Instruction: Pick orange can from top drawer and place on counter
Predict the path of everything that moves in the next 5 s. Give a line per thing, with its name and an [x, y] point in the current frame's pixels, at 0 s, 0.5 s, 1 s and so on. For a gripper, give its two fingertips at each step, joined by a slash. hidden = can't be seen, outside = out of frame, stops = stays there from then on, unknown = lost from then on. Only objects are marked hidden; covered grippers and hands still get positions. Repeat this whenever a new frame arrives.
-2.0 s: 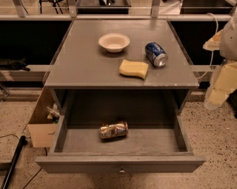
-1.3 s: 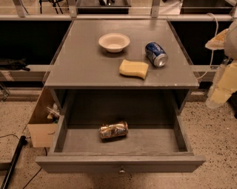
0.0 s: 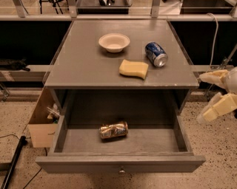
robot gripper: [200, 77]/[199, 121] [193, 80]/[192, 123] [186, 84]/[184, 125] [172, 89]/[170, 130] [166, 95]/[163, 135] [163, 97]/[155, 135] [157, 102]/[143, 138] [154, 103]/[139, 138] [151, 104]/[134, 138] [146, 103]/[127, 136] [142, 102]/[123, 134]

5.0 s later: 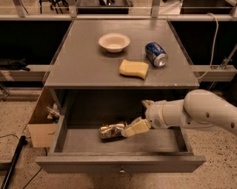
orange can: [114, 130] [114, 130] [114, 130] [114, 130] [114, 130] [114, 130] [113, 130] [112, 129] [111, 128] [112, 129] [117, 119]
robot gripper: [142, 102]/[123, 134] [141, 102]/[120, 133] [139, 102]/[118, 133] [131, 106]/[110, 135] [125, 110]/[104, 137] [121, 112]/[102, 137] [118, 114]/[102, 135] [115, 116]/[103, 131] [111, 119]/[104, 128] [111, 119]/[105, 128] [116, 108]/[109, 117]

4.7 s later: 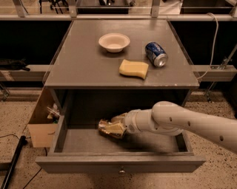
orange can: [112, 129] [119, 114] [126, 99] [128, 92] [126, 89] [117, 77] [108, 65] [101, 64] [94, 66] [94, 66] [101, 66]
robot gripper: [111, 119]/[105, 128] [118, 103]/[112, 112] [124, 87]/[118, 96] [126, 80]/[120, 88] [124, 77]/[119, 85] [114, 64]/[110, 71] [105, 51]/[101, 57] [96, 50]/[92, 56] [87, 51]/[83, 56] [79, 52]/[75, 57] [78, 52]/[74, 57]

